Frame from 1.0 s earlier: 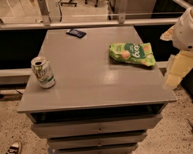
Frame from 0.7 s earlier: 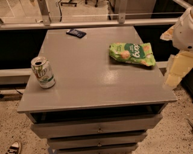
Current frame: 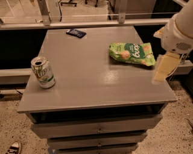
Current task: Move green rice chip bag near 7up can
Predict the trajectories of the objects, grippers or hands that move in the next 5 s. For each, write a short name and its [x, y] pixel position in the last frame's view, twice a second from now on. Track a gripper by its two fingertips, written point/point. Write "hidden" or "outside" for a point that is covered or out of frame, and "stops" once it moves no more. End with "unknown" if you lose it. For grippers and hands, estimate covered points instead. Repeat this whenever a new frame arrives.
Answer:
green rice chip bag: [132, 54] [132, 54] [132, 54] [131, 53] [131, 53] [130, 51] [128, 51] [121, 52] [106, 52] [94, 56] [84, 61]
robot gripper with yellow fingers: [156, 83]/[154, 35] [141, 75]/[145, 37] [133, 69]/[138, 41] [129, 64]/[133, 45] [125, 58]/[128, 50] [126, 54]/[127, 48] [123, 54]/[124, 49] [116, 55]/[117, 49] [102, 56]/[103, 50] [91, 60]/[92, 54] [82, 64]/[83, 57]

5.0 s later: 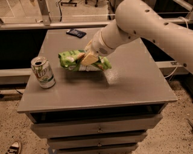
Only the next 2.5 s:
green rice chip bag: [84, 61] [82, 64] [80, 65] stops
robot gripper with yellow fingers: [82, 64]/[83, 57] [79, 67]/[80, 60] [76, 70]/[78, 59] [78, 70]/[82, 53] [89, 65]/[97, 42] [100, 61]/[111, 31]

